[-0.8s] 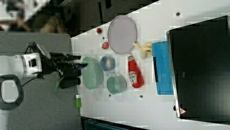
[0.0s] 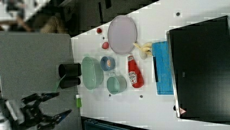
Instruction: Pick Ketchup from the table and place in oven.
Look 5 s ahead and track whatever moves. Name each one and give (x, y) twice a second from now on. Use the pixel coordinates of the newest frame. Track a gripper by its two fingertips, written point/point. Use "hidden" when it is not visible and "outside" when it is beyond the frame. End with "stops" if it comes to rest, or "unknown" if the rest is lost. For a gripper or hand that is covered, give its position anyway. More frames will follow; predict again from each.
red ketchup bottle: (135, 72) (135, 72) (135, 72) (134, 73) (134, 74) (130, 73) (126, 72) (122, 71) (125, 69) (146, 70) (166, 71)
black robot gripper: (59, 94)/(72, 111) (98, 92)/(106, 98) (122, 86)/(128, 85) (128, 80)/(134, 79) (138, 79)/(143, 78) (133, 78)/(139, 77) (129, 77)/(134, 76) (125, 76)/(130, 75) (129, 76)/(133, 76) (149, 77)/(153, 77) (168, 78)/(173, 79)

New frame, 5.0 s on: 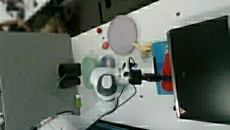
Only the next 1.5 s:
black robot gripper: (170, 78)/(174, 79) (168, 77)/(174, 77) (166, 76)/(174, 76) (165, 76)/(174, 75)

